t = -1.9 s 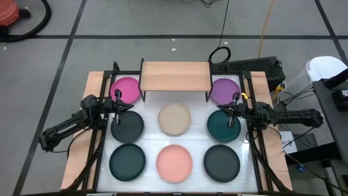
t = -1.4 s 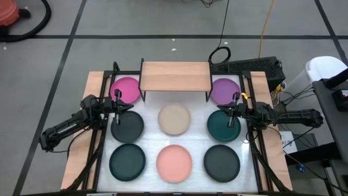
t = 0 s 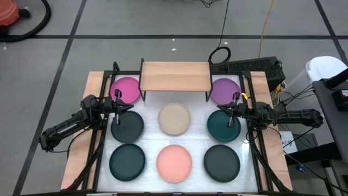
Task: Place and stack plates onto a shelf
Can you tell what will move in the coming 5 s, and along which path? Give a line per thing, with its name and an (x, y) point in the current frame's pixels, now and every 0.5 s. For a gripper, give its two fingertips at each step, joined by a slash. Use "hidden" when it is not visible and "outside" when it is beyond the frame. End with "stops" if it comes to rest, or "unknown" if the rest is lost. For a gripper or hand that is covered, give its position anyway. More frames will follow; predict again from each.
robot's right gripper: (216, 107)/(216, 107) (216, 107)/(216, 107) (217, 106)/(217, 106) (220, 98)/(220, 98) (214, 102)/(214, 102) (212, 102)/(212, 102) (215, 97)/(215, 97) (213, 98)/(216, 96) (216, 98)/(219, 94) (217, 99)/(220, 95) (215, 102)/(218, 99)

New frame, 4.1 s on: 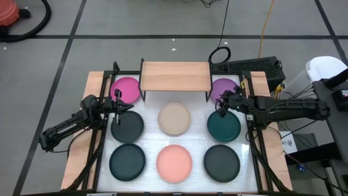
purple plate: (225, 91) (225, 91) (225, 91) (225, 91) (225, 91) (226, 91) (226, 85) (226, 77) (214, 73) (199, 69) (191, 71)
robot's right gripper: (217, 99)/(219, 95) (217, 100)/(220, 97) (215, 102)/(218, 98) (215, 102)/(217, 99) (216, 101)/(218, 99) (216, 102)/(219, 100) (218, 99)/(218, 99) (217, 87)/(217, 87) (211, 74)/(211, 74) (195, 77)/(195, 77) (186, 87)/(186, 87)

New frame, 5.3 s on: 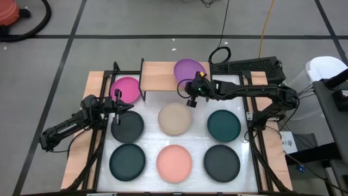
robot's left gripper: (134, 106)/(134, 106) (134, 106)/(134, 106) (134, 106)/(134, 106) (134, 106)/(134, 106) (134, 106)/(134, 106) (133, 106)/(133, 106) (132, 98)/(132, 98) (135, 94)/(136, 94) (134, 92)/(136, 95) (133, 97)/(135, 100) (132, 101)/(135, 104)
robot's right gripper: (186, 87)/(186, 87) (186, 88)/(186, 87) (185, 90)/(186, 86) (185, 92)/(187, 88) (191, 110)/(192, 106) (196, 118)/(197, 114) (207, 109)/(208, 105) stops

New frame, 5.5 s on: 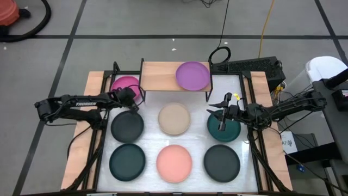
magenta plate: (126, 89) (126, 74) (140, 55) (175, 57) (190, 67) (193, 73) stops
robot's left gripper: (133, 100)/(134, 100) (134, 82)/(135, 82) (146, 62)/(146, 62) (182, 73)/(182, 74) (191, 79)/(191, 81) (193, 84)/(193, 86) (193, 84)/(193, 87) (183, 76)/(184, 83) (164, 80)/(166, 87) (155, 84)/(157, 91) (155, 83)/(157, 89)
robot's right gripper: (207, 109)/(208, 105) (207, 109)/(208, 105) (211, 99)/(213, 95) (215, 100)/(217, 96) (215, 101)/(217, 97) stops

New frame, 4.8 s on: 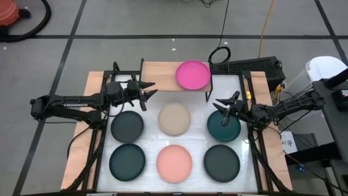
robot's right gripper: (214, 103)/(215, 99) (212, 102)/(213, 99) (206, 113)/(207, 109) (207, 125)/(208, 122) (208, 129)/(209, 126) stops

